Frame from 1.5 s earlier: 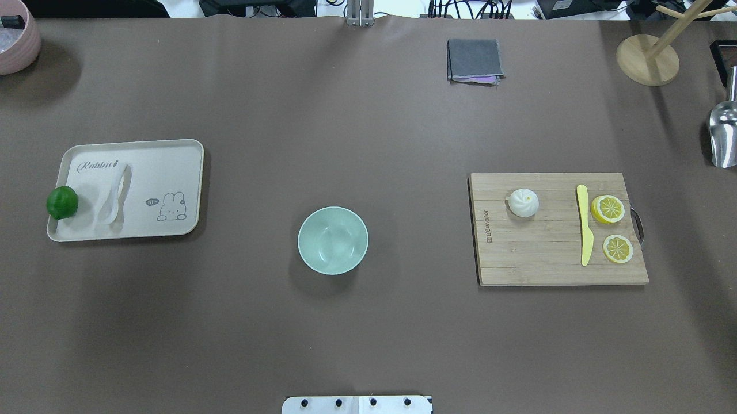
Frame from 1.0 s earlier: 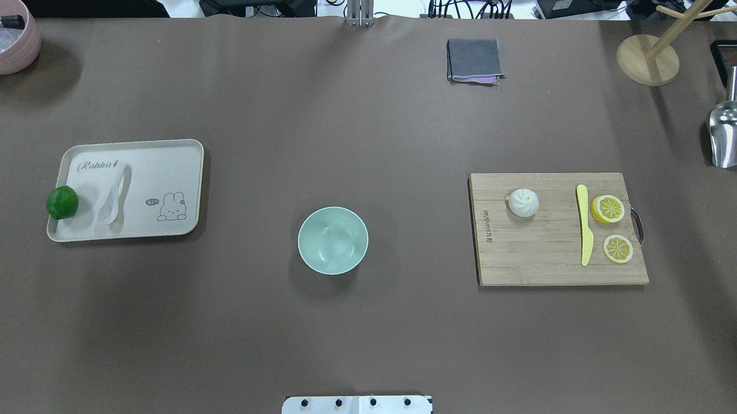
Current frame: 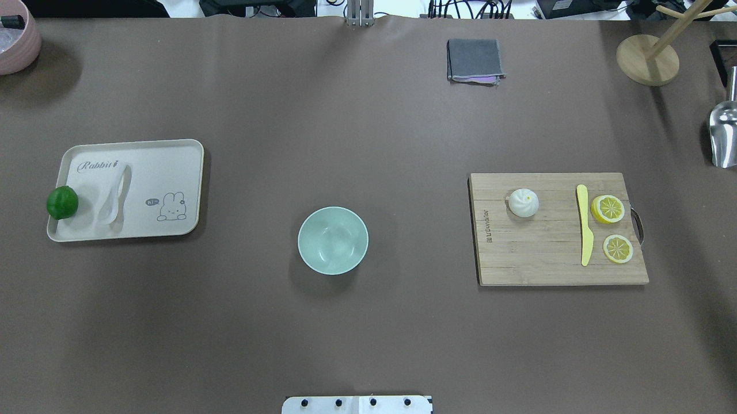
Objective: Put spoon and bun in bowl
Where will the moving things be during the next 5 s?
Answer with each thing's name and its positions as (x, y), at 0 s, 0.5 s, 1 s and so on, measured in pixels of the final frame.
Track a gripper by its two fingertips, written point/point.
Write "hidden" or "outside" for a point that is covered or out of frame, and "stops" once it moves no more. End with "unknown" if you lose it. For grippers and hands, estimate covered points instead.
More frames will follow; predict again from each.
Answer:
white ceramic spoon: (112, 195) (112, 195) (112, 195) (112, 195) (112, 195) (111, 196) (113, 196) (130, 194) (204, 187) (263, 200) (308, 231)
robot's left gripper: outside outside outside/(28, 125) (59, 161)/(102, 165) (96, 175)/(135, 179) (112, 174)/(139, 177) (122, 175)/(133, 177) (133, 169)/(141, 170) (197, 153)/(204, 152) (270, 170)/(277, 168) (304, 193)/(311, 190)
robot's right gripper: outside outside outside (664, 153)/(711, 150) (648, 157)/(695, 154) stops

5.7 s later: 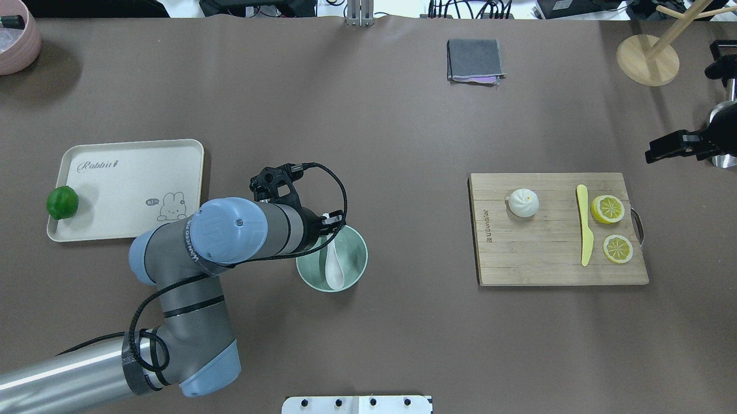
robot's left gripper: (326, 230)/(335, 227) (311, 227)/(348, 215) (241, 184)/(285, 179) (107, 130)/(150, 138) (70, 124)/(112, 134) (68, 125)/(110, 135) (69, 126)/(111, 136) stops
robot's right gripper: (649, 158)/(697, 155) (649, 157)/(696, 154) (625, 153)/(672, 153) (550, 171)/(595, 174) (515, 193)/(552, 196) (511, 195)/(542, 197) (518, 198)/(535, 199) (520, 199)/(524, 199) (457, 198)/(461, 198) (363, 214)/(366, 215) (338, 228)/(343, 230)

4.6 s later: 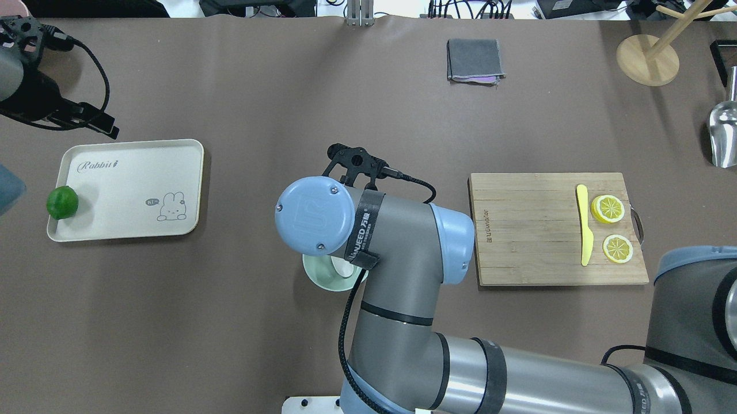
robot's left gripper: (73, 125)/(116, 135) (74, 126)/(117, 135) (70, 124)/(113, 134) (1, 101)/(47, 110) outside outside outside outside stops
robot's right gripper: (349, 220)/(353, 221) (333, 227)/(346, 231) (333, 194)/(379, 206) (468, 118)/(517, 115) (650, 103)/(700, 93) outside outside outside outside outside outside

